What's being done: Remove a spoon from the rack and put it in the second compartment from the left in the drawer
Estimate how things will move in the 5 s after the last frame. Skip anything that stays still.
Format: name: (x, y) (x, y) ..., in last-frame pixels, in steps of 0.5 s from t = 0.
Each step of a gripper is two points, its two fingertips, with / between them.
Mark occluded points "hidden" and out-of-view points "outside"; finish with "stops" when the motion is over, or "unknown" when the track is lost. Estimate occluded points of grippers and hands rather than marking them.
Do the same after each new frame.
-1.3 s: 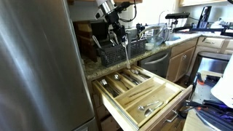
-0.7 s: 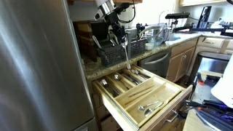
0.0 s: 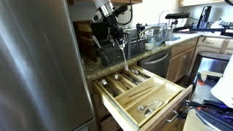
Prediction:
silver spoon: (123, 54) (123, 55) (123, 56) (123, 58) (123, 60) (123, 62) (123, 62) (123, 64) stops
gripper: (121, 44)/(121, 44) (120, 46)/(121, 46) (120, 46)/(121, 46) (120, 48)/(121, 48) (120, 51)/(121, 51) (120, 52)/(121, 52) (120, 53)/(120, 53) (120, 55)/(121, 55) stops

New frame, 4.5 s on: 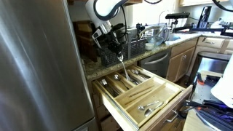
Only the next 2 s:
silver spoon: (123, 65) (123, 66) (123, 67) (122, 74) (121, 82)

